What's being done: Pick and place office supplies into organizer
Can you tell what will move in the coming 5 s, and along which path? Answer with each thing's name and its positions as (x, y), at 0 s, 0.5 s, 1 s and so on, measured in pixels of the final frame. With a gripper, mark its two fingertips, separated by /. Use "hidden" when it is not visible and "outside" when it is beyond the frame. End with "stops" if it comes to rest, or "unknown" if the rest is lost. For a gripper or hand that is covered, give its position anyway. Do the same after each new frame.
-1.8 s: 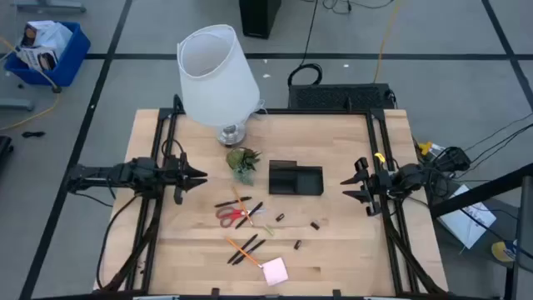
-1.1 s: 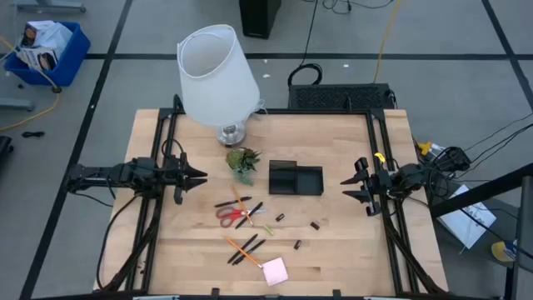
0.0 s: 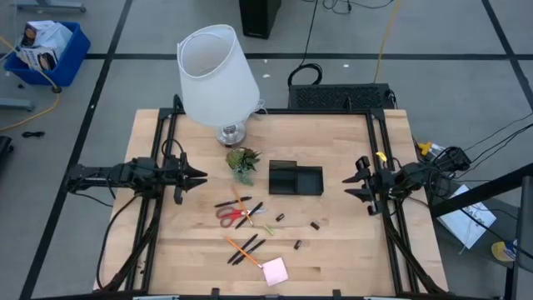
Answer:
black binder clip: (315, 226) (315, 226) (315, 226) (315, 226) (315, 226) (315, 226) (315, 226) (315, 226) (315, 225) (315, 223) (305, 212)
robot's right gripper: (346, 188)/(344, 181) (347, 176)/(346, 169) (323, 193)/(323, 188) (314, 215)/(314, 209) (306, 229)/(308, 222) (317, 222)/(321, 216) (317, 225)/(324, 214) (312, 225)/(318, 216) (314, 223)/(317, 217) (315, 220)/(316, 220) (305, 209)/(305, 209)

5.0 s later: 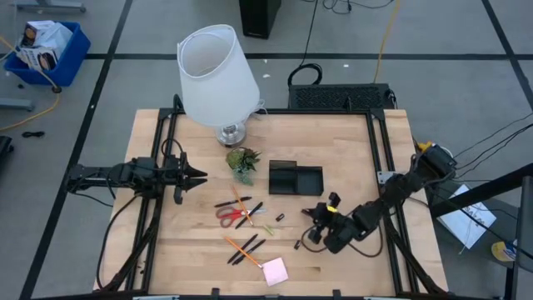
black binder clip: (305, 212) (290, 190) stops
robot's right gripper: (305, 209)/(305, 209) (286, 188)/(286, 188) (282, 183)/(282, 182) (285, 183)/(287, 180) (296, 215)/(297, 212) (307, 238)/(306, 233) (304, 244)/(302, 235) (305, 243)/(302, 232) (300, 250)/(296, 239) (298, 251)/(295, 243) (296, 246)/(295, 244)

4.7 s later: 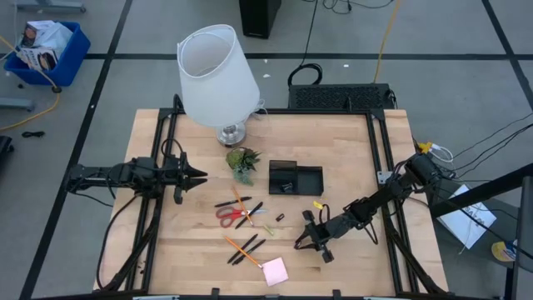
black binder clip: (297, 245) (291, 238) (284, 232) (281, 207) (277, 183) (280, 185) stops
black binder clip: (280, 217) (280, 217) (280, 217) (280, 217) (280, 217) (280, 217) (280, 217) (280, 217) (279, 216) (276, 212) (277, 194)
robot's right gripper: (297, 248)/(294, 243) (295, 245)/(295, 245) (284, 230)/(284, 230) (277, 182)/(277, 181) (279, 181)/(280, 180) (276, 193)/(277, 183) (281, 221)/(279, 211) (278, 224)/(275, 213) (277, 220)/(276, 213) (275, 213)/(275, 213) (276, 183)/(276, 182)

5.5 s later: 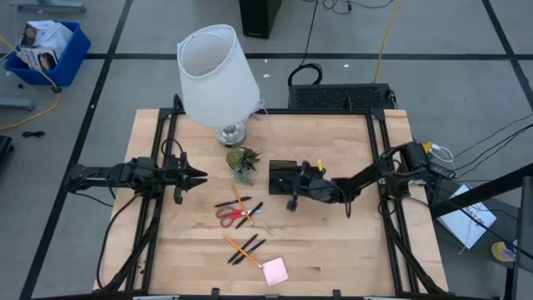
small green eraser: (269, 229) (269, 229) (269, 229) (269, 229) (269, 229) (269, 229) (269, 229) (269, 226) (269, 221) (269, 215) (273, 196)
robot's right gripper: (277, 179)/(277, 178) (276, 187)/(277, 184) (277, 215)/(278, 213) (278, 219)/(279, 217) (270, 233)/(272, 227) (265, 235)/(272, 222) (266, 233)/(271, 222) (267, 230)/(270, 225) (268, 227)/(269, 226) (265, 215)/(266, 214) (275, 192)/(276, 191)

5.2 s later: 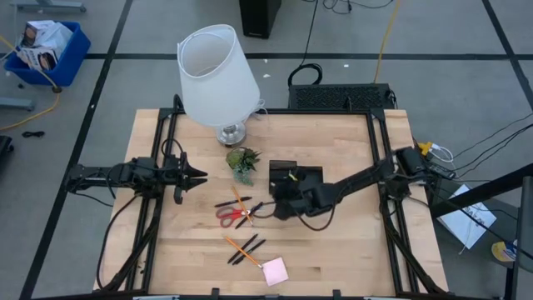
robot's right gripper: (277, 186)/(278, 184) (277, 183)/(278, 181) (272, 188)/(275, 181) (279, 233)/(280, 225) (289, 258)/(292, 251) (281, 265)/(286, 256) (284, 259)/(289, 253) (286, 256)/(292, 250) (280, 266)/(287, 260) (276, 269)/(283, 264) (276, 267)/(281, 263)

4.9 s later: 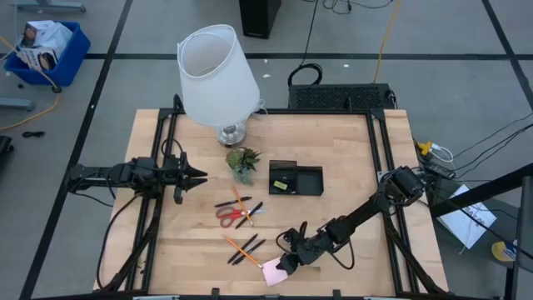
pink sticky note pad: (275, 272) (272, 273) (270, 271) (283, 247) (306, 204) (312, 180) (309, 179) (308, 180) (308, 183) stops
robot's right gripper: (276, 267)/(281, 263) (278, 267)/(279, 266) (276, 264)/(276, 264) (289, 243)/(289, 243) (312, 201)/(312, 201) (319, 175)/(319, 175) (314, 173)/(314, 173) (311, 176)/(314, 174) (295, 188)/(301, 181) (297, 215)/(298, 203) (327, 230)/(320, 218)

